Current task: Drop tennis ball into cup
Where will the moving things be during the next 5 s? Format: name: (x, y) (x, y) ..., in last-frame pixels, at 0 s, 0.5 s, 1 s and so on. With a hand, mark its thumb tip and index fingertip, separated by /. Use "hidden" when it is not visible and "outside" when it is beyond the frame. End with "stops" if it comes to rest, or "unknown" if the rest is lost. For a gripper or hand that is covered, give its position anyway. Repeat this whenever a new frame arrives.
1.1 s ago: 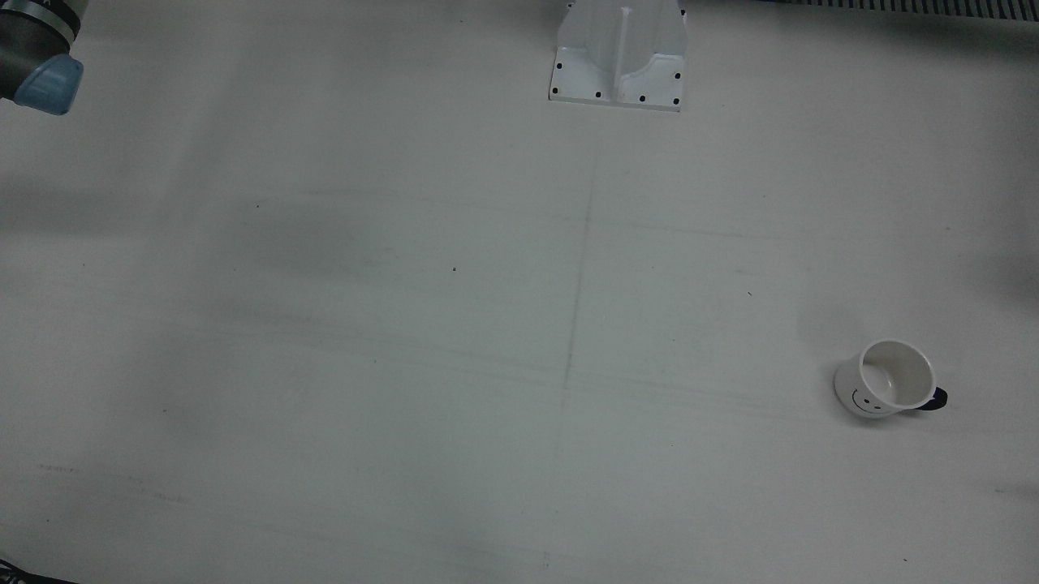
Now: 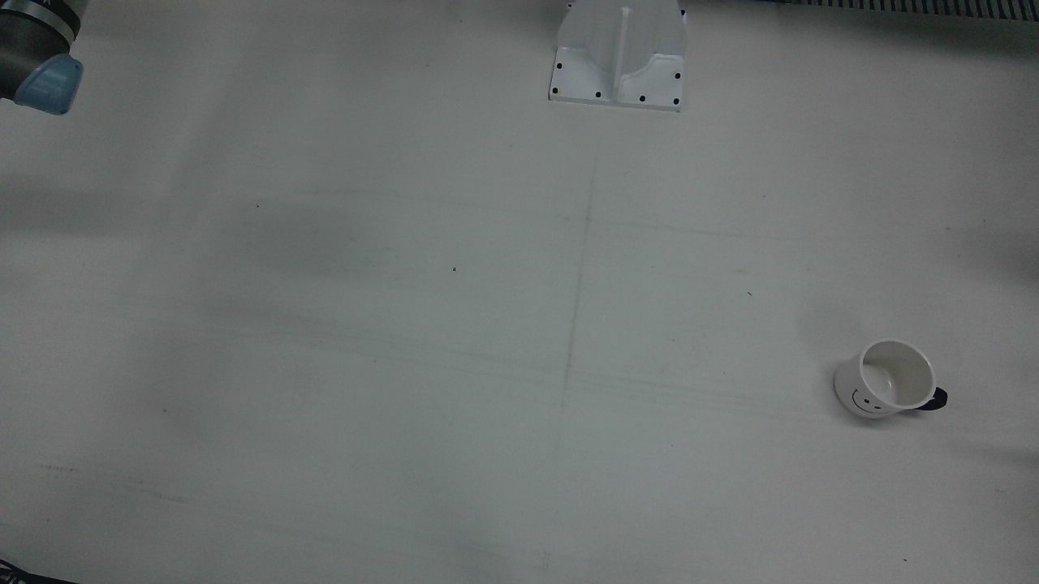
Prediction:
yellow tennis ball: hidden hidden hidden hidden (992, 352) (974, 353) (957, 354) (933, 355) (907, 358) (885, 367) (885, 369)
five-fingered robot hand: outside outside outside outside (922, 296)/(918, 431) (908, 300)/(904, 430) (894, 303)/(890, 428) (877, 302)/(866, 420) (864, 302)/(849, 413) (865, 307)/(851, 412) outside

